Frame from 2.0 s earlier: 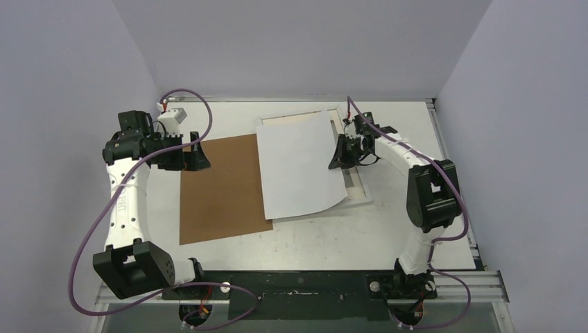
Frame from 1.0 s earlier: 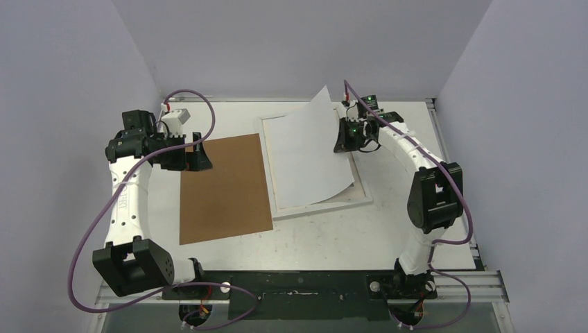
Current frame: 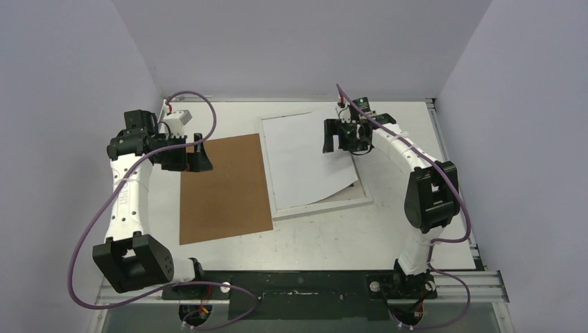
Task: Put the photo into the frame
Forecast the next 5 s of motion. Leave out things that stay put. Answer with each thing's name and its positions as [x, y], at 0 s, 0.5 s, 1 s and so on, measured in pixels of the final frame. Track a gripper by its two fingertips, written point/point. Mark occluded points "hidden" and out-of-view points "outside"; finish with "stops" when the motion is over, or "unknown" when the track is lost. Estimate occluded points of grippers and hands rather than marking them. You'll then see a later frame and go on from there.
robot's left gripper: [189, 165]/[212, 167] [185, 167]/[210, 169] [162, 180]/[188, 178] [153, 188]/[180, 186] [157, 202]/[183, 201] [159, 205]/[182, 204] [162, 205]/[178, 203] [167, 196]/[175, 195] [169, 192]/[176, 191] [171, 188]/[178, 188] [168, 186]/[172, 186]
robot's right gripper: [325, 151]/[348, 150] [339, 144]/[364, 143] [256, 175]/[281, 167] [241, 205]/[264, 194] [243, 197]/[267, 190] [251, 193]/[274, 187] [247, 192]/[271, 188] [244, 183]/[268, 183] [251, 176]/[274, 177] [241, 179]/[265, 180] [235, 168]/[255, 176]

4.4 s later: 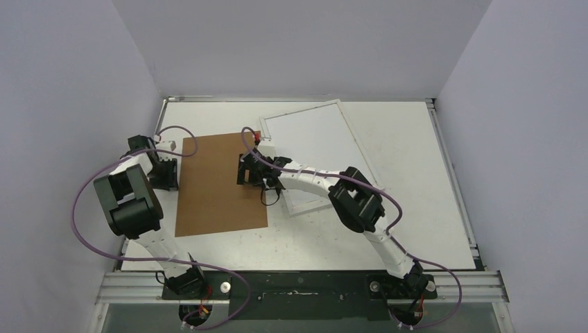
brown backing board: [221, 183] [215, 182] [209, 180] [206, 178] [204, 175] [193, 162] [203, 169] [215, 177] [219, 178] [222, 176] [224, 171]
robot's left gripper: [171, 188]/[178, 188] [169, 186]/[172, 186] [163, 184]/[165, 184] [163, 183]/[165, 184] [162, 183]/[164, 183] [170, 182]/[171, 183] [187, 184]/[188, 184] [188, 186]/[189, 186] [188, 187]/[190, 187] [181, 185]/[196, 184] [178, 184]/[196, 180]
robot's right gripper: [242, 179]/[266, 180] [236, 168]/[256, 176] [231, 167]/[248, 178] [230, 166]/[246, 178] [226, 160]/[242, 171] [199, 143]/[207, 153] [191, 168]/[199, 179] [207, 174]/[221, 182] [221, 176]/[228, 179] [231, 167]/[237, 170] [232, 161]/[238, 164]

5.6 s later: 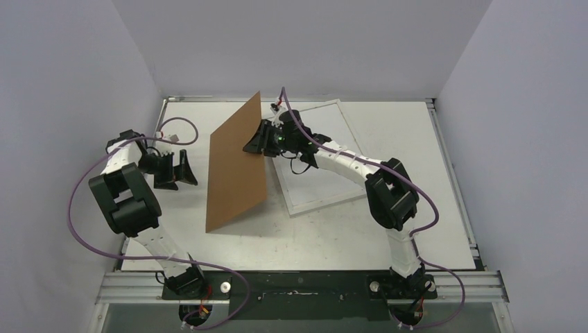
brown backing board: [235, 165] [232, 169] [228, 174] [229, 155] [253, 123] [315, 107] [351, 103] [347, 109] [345, 109] [344, 112] [342, 114]
robot's left gripper: [179, 188]/[197, 183] [181, 193]/[199, 187] [179, 192]/[198, 187] [170, 180]/[191, 174] [186, 170]/[207, 165] [241, 155]/[261, 152] [270, 158]/[288, 157] [268, 158]/[281, 159] [268, 160]/[279, 161] [269, 160]/[279, 161] [274, 160]/[279, 160]
robot's right gripper: [244, 150]/[250, 152] [253, 164]/[259, 165] [251, 161]/[253, 162] [249, 143]/[251, 143] [273, 113]/[275, 113] [340, 84]/[341, 85] [374, 96]/[375, 97] [374, 101]/[375, 102] stops

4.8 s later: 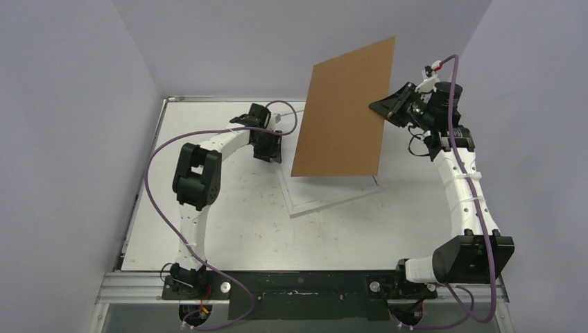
white photo sheet: [318, 155] [316, 156] [289, 164] stops
white picture frame: [318, 155] [316, 157] [289, 165] stops
brown backing board: [343, 114] [341, 115] [336, 127] [321, 133] [306, 139] [293, 144] [290, 147] [287, 151] stops
robot's left gripper: [271, 160]/[280, 161] [269, 159]/[275, 159] [243, 158]/[250, 160] [223, 144]/[235, 142] [214, 146]/[225, 143] [220, 162]/[230, 158] [232, 170]/[238, 167] [234, 168]/[239, 166] [235, 168]/[239, 166] [238, 169]/[241, 168] [238, 171]/[242, 170]
robot's right gripper: [371, 105]/[373, 106] [370, 106]/[372, 107] [364, 117]/[365, 119] [336, 123]/[337, 124] [324, 128]/[325, 129] [318, 131]/[319, 133] [315, 135]/[316, 136] stops

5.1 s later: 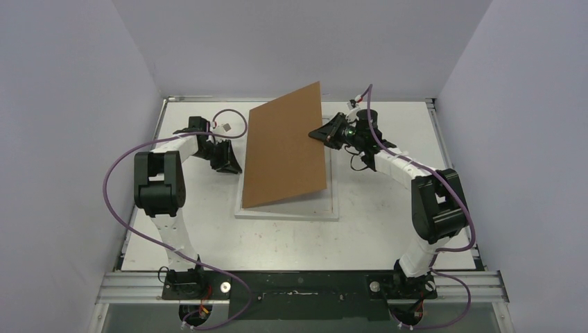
brown backing board: [285, 148] [286, 148] [287, 150] [288, 152] [287, 153] [286, 153] [285, 152] [285, 152] [287, 159] stops
robot's right gripper: [310, 134]/[311, 135] [311, 133]/[311, 134] [312, 138]/[313, 139] [313, 140]/[314, 141] [312, 141]/[313, 142] [312, 141]/[313, 142] [310, 140]/[311, 141] [308, 141]/[310, 142] [306, 163]/[326, 166] [306, 158]/[329, 158] [305, 158]/[329, 155]

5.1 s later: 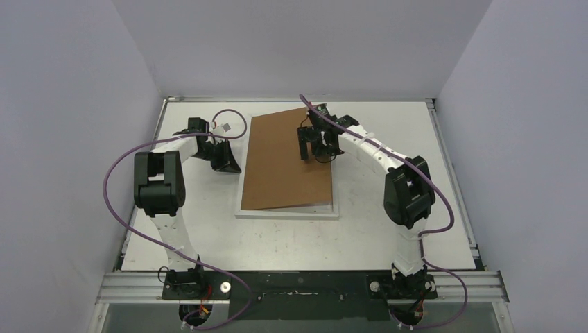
robot's right gripper: [305, 158]/[329, 155] [307, 163]/[331, 160] [309, 164]/[333, 161] [310, 165]/[334, 163] [298, 171]/[322, 168] [292, 169]/[316, 166] [291, 169]/[314, 167] [285, 160]/[309, 158] [322, 161]/[345, 166] [311, 176]/[333, 183] [306, 175]/[328, 182]

